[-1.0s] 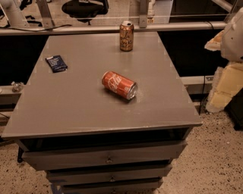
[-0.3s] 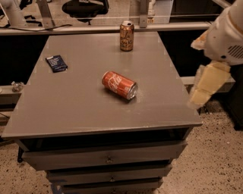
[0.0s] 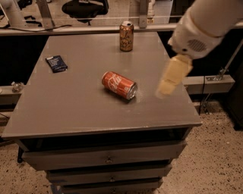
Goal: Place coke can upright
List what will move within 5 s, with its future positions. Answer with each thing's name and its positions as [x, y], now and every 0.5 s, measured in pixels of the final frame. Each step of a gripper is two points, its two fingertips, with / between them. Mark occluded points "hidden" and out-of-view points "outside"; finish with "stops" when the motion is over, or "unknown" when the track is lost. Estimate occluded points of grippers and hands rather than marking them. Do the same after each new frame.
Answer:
red Coca-Cola can: [120, 85] [120, 85] [120, 85] [120, 85] [120, 85] [120, 85] [120, 84] [120, 79] [121, 66] [123, 55] [121, 48]
robot gripper with yellow fingers: [160, 95]/[169, 42] [131, 90]/[142, 43] [109, 90]/[123, 48] [100, 92]/[120, 55] [95, 96]/[122, 63] [102, 95]/[120, 73] [106, 91]/[118, 76] [106, 84]/[117, 70] [106, 68]/[115, 56] [107, 55]/[115, 44] [107, 45]/[114, 36]

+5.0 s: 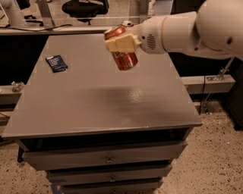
red Coca-Cola can: [121, 48] [120, 44] [120, 44] [120, 46] [118, 53] [117, 66] [117, 75] [118, 75] [120, 74] stops
robot gripper with yellow fingers: [107, 45]/[114, 36] [105, 41]/[112, 32] [106, 42]/[114, 32] [107, 44]/[116, 34] [107, 53]/[116, 42] [106, 65]/[116, 54] [107, 74]/[117, 63] [108, 75]/[119, 64] [110, 75]/[125, 64] [114, 88]/[142, 62] [129, 95]/[159, 62]

